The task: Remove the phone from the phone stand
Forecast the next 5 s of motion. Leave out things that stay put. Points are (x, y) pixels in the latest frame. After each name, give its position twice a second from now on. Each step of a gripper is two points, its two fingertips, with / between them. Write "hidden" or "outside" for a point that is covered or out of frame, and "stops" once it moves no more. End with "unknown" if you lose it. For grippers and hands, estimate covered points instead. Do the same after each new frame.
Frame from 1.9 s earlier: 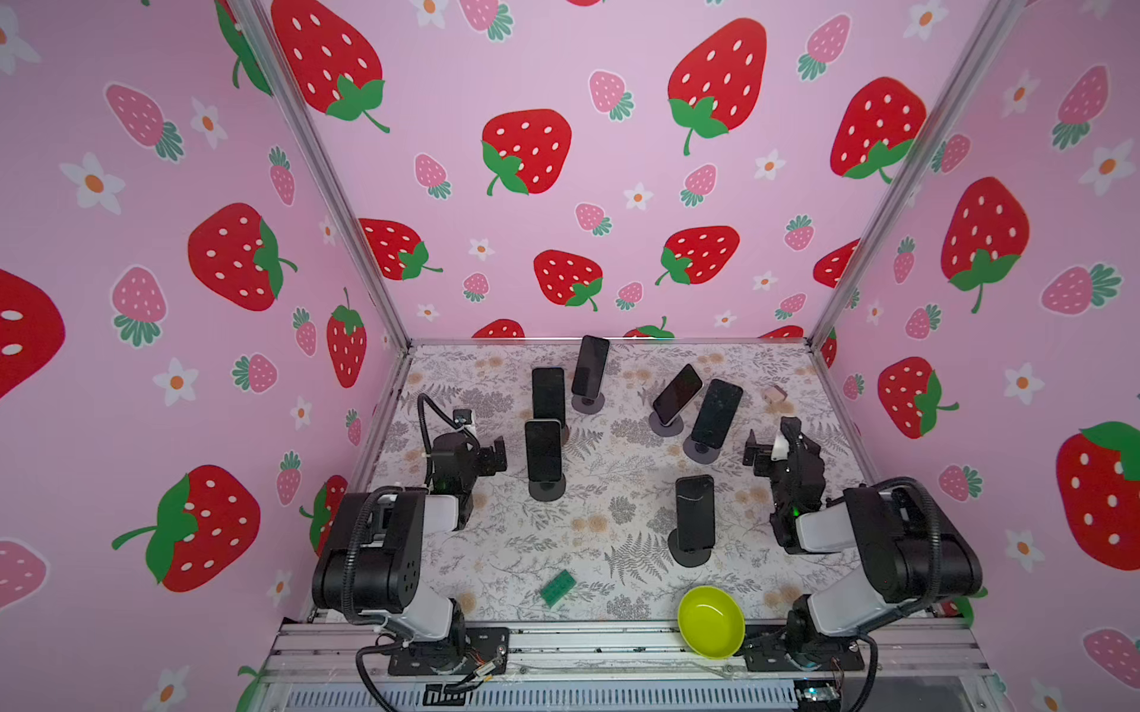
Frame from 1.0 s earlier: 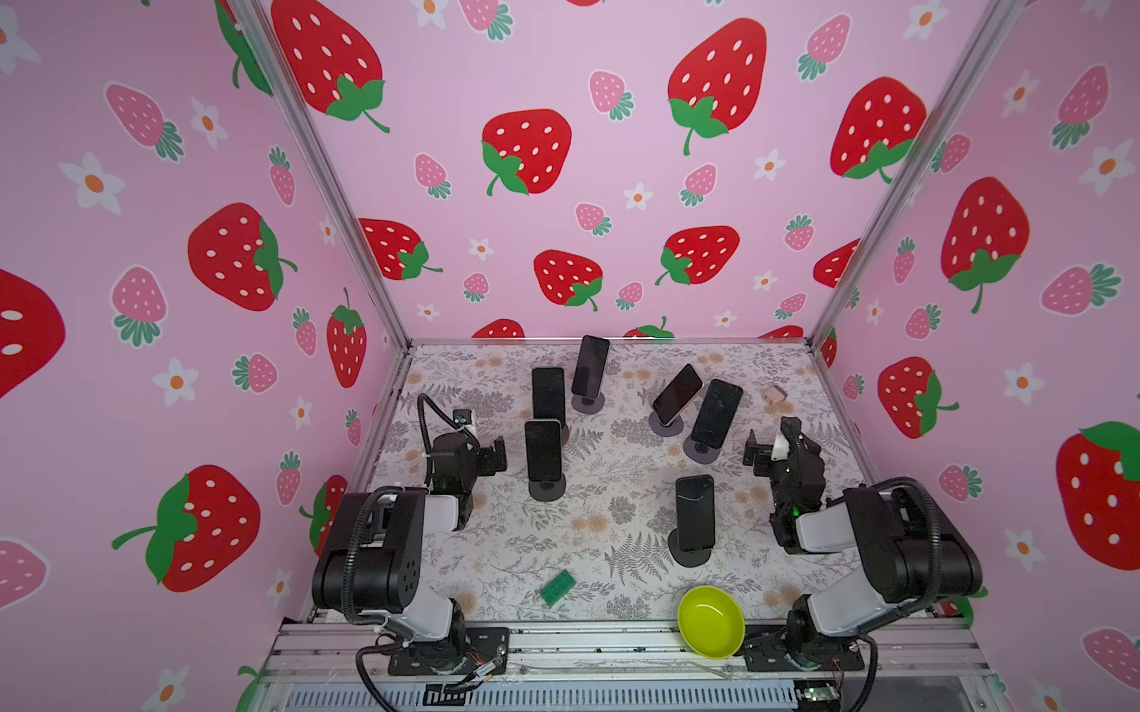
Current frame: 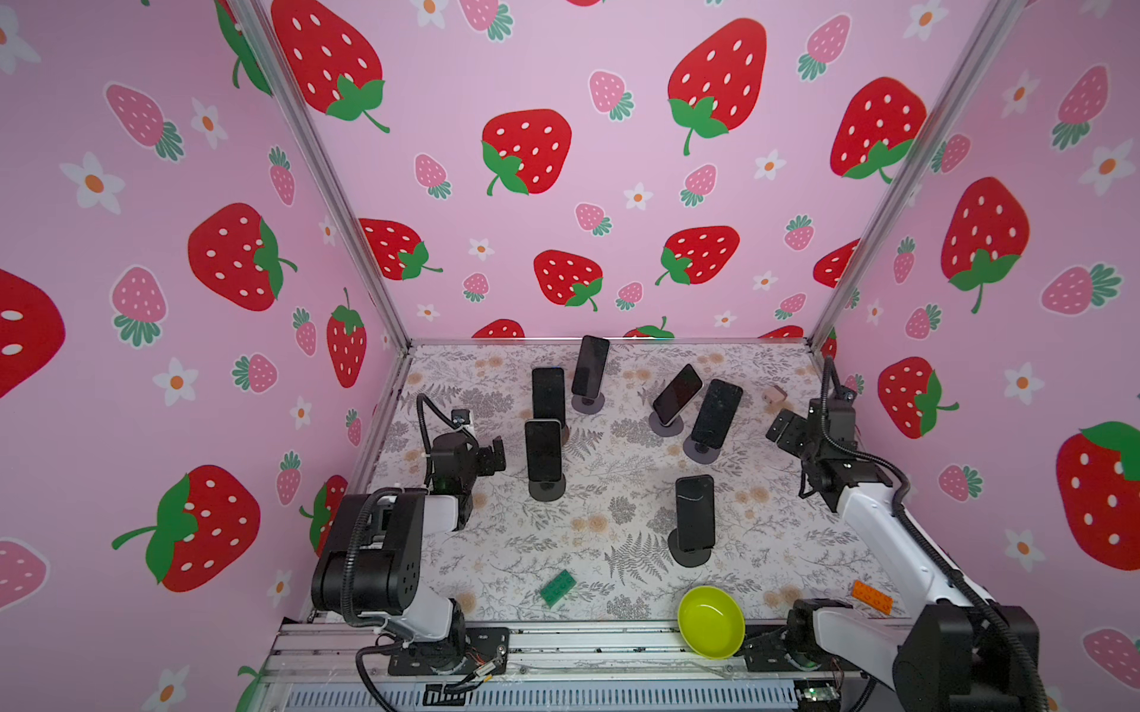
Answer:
black smartphone: (695, 511) (695, 511) (695, 511) (695, 511) (695, 511) (695, 507) (704, 493) (705, 465) (695, 449) (661, 455) (627, 485)
left gripper: (501, 438)/(504, 465) (493, 428)/(499, 457) (484, 418)/(495, 450) (488, 397)/(499, 433) (504, 393)/(513, 427) (511, 388)/(520, 422) (517, 386)/(524, 420) (555, 394)/(553, 427) (584, 414)/(571, 447) (561, 417)/(556, 451) (527, 408)/(529, 443)
right gripper: (784, 411)/(768, 436) (740, 447)/(747, 463) (696, 482)/(726, 490) (666, 509)/(714, 509) (673, 513)/(716, 514) (675, 509)/(716, 511) (682, 497)/(725, 498) (685, 470)/(726, 472) (676, 453)/(716, 454) (642, 456)/(682, 457) (609, 484)/(647, 480)

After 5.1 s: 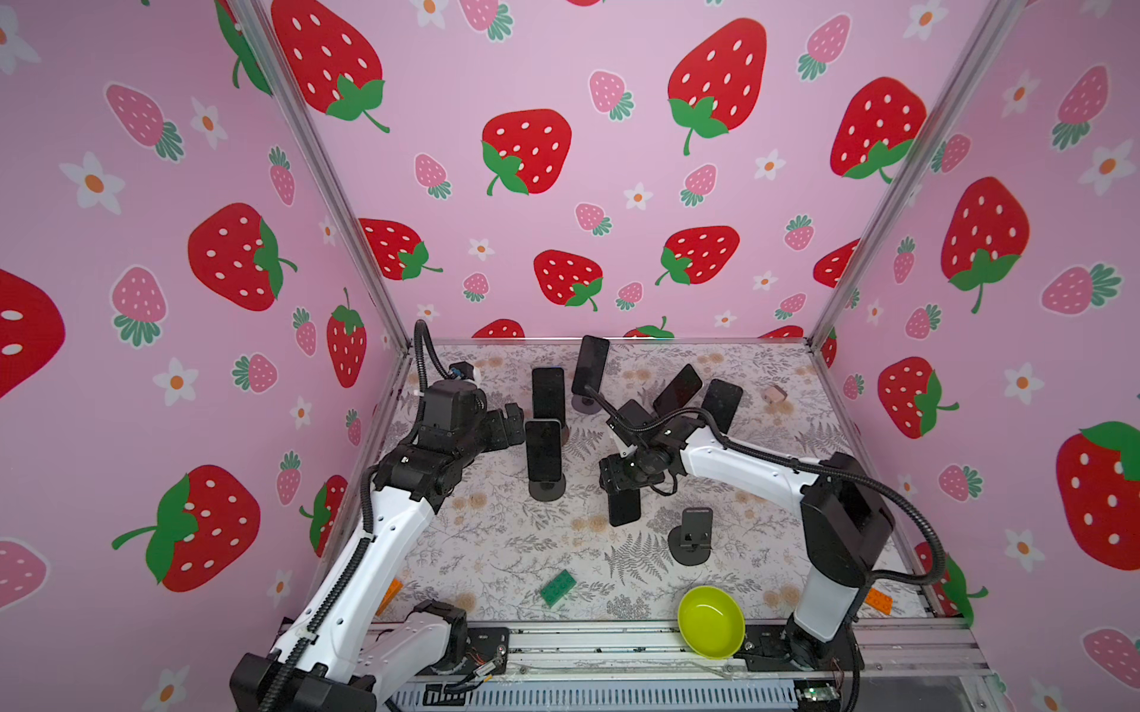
right gripper: (602, 490)/(639, 484) (598, 498)/(636, 493) (600, 506)/(639, 500) (598, 505)/(638, 500) (597, 504)/(639, 499) (595, 501)/(641, 496) (616, 477)/(661, 473) (663, 511)/(708, 511) (673, 535)/(711, 536) (675, 534)/(704, 536) (694, 519)/(721, 521)

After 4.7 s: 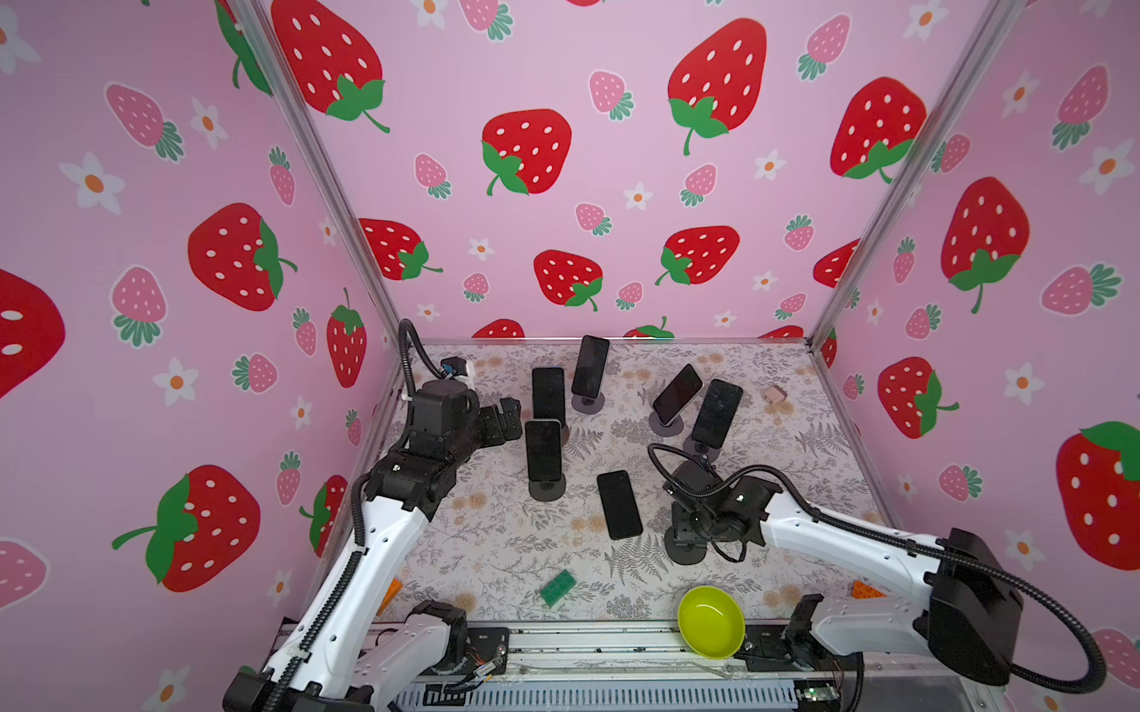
grey round-base phone stand: (688, 536) (724, 511) (759, 476) (782, 417) (771, 382) (756, 376) stops
left gripper: (518, 401)/(520, 436) (518, 401)/(520, 437) (521, 401)/(522, 438) (527, 406)/(527, 442) (527, 413)/(528, 448) (523, 416)/(526, 451) (523, 421)/(525, 458) (525, 428)/(527, 467) (551, 435)/(547, 474) (557, 422)/(555, 459) (569, 421)/(564, 455)
right gripper: (675, 532)/(702, 534) (711, 507)/(738, 510) (747, 470)/(773, 476) (771, 409)/(796, 417) (761, 376)/(785, 383) (746, 368)/(770, 377) (749, 358)/(761, 375) (763, 346)/(755, 372) (796, 405)/(776, 430) (789, 446)/(770, 475) (792, 442)/(771, 477)

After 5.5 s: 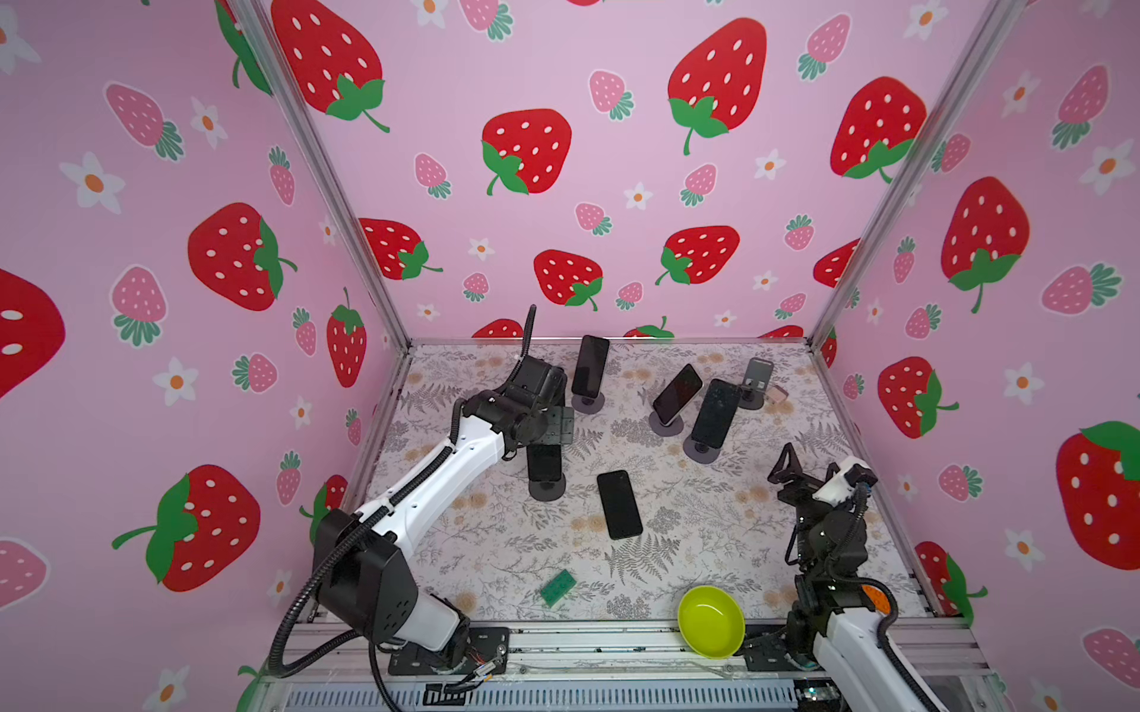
black smartphone: (543, 450) (543, 450) (543, 450) (543, 450) (543, 450) (543, 450) (542, 452) (543, 451) (556, 437) (578, 430) (592, 436)
left gripper: (574, 411)/(572, 445) (579, 414)/(577, 444) (580, 417)/(579, 446) (576, 427)/(566, 448) (571, 440)/(544, 449) (566, 449)/(529, 450) (561, 452)/(524, 452) (562, 451)/(524, 451) (576, 438)/(537, 437) (598, 431)/(559, 429) (612, 436)/(575, 433)

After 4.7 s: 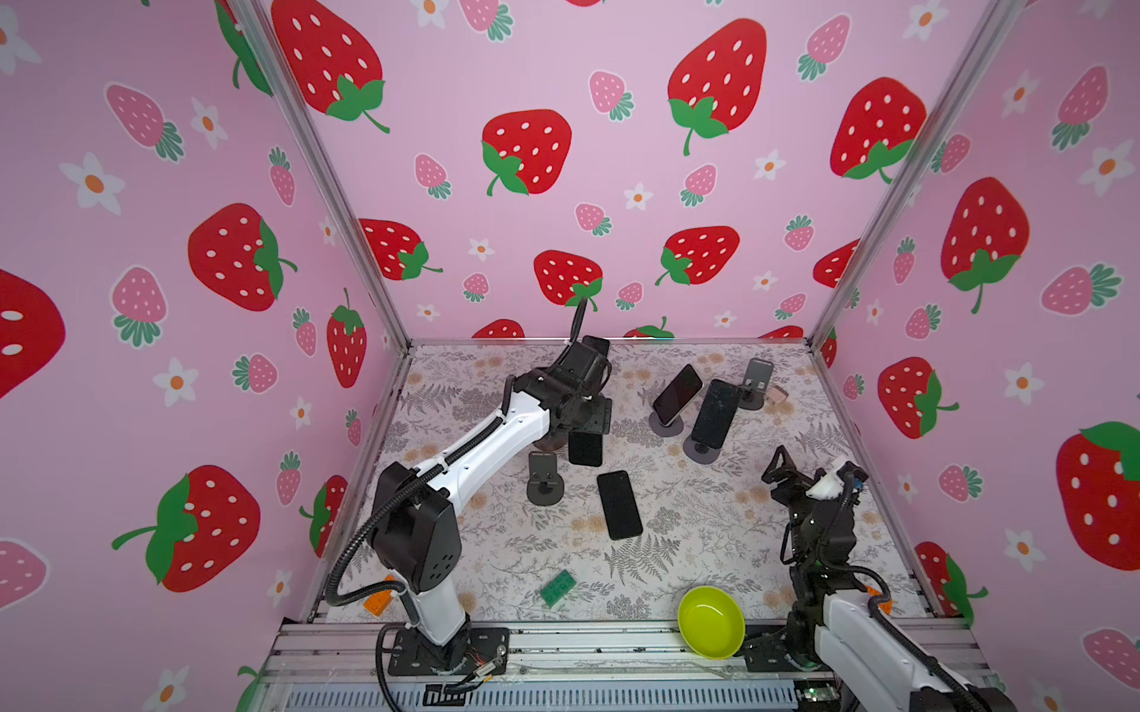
black smartphone: (586, 433) (597, 438) (586, 460) (599, 449) (613, 441) (611, 439) (606, 445) (615, 449) stops
left gripper: (606, 433)/(568, 431) (616, 438)/(579, 434) (605, 458)/(569, 453) (618, 446)/(583, 444) (632, 436)/(597, 434) (631, 432)/(594, 432) (625, 436)/(588, 436) (634, 438)/(597, 438) (634, 441)/(597, 441) stops

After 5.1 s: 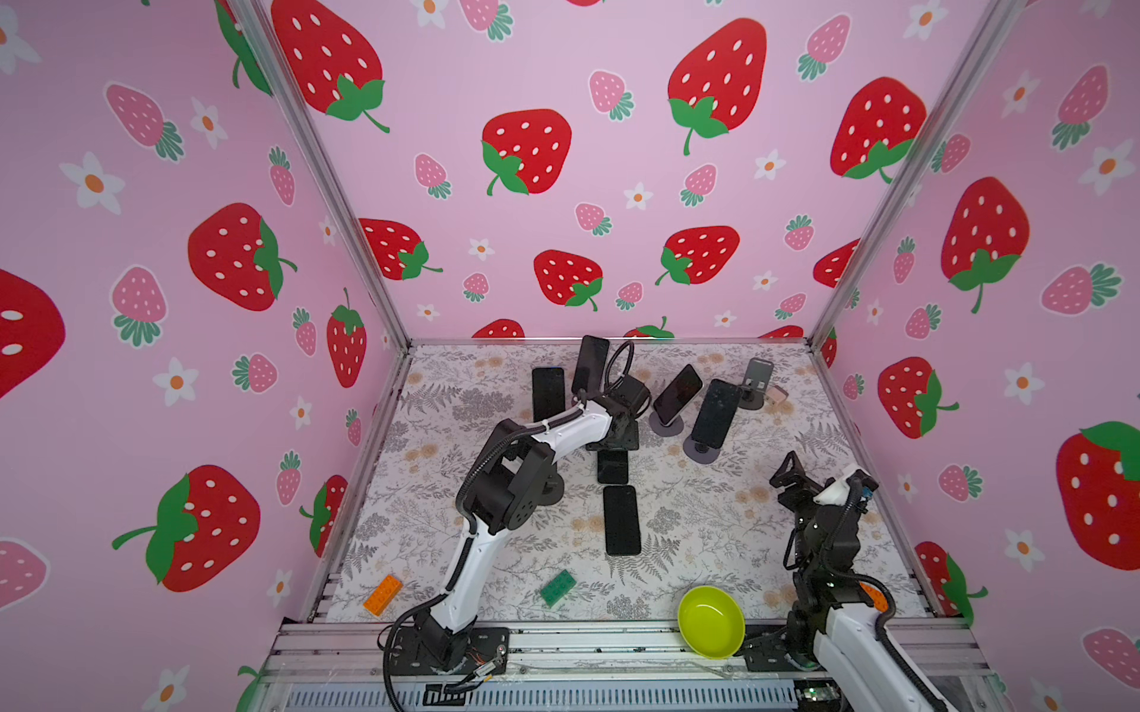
grey round-base phone stand: (545, 479) (545, 479) (545, 479) (545, 479) (545, 479) (545, 479) (545, 479) (521, 456) (495, 431) (468, 406) (467, 398)
left gripper: (632, 449)/(595, 449) (634, 449)/(593, 449) (634, 449)/(590, 449) (626, 422)/(585, 424) (587, 470)/(544, 468) (573, 473)/(538, 472) (560, 473)/(535, 472) (535, 450)/(509, 449) (509, 424)/(483, 425) (483, 399)/(456, 400) (479, 391)/(453, 392)
right gripper: (793, 450)/(769, 481) (789, 450)/(768, 482) (787, 450)/(766, 482) (789, 450)/(768, 482) (787, 452)/(766, 484) (794, 451)/(770, 482) (801, 450)/(775, 479) (807, 451)/(779, 479) (812, 451)/(784, 479) stops

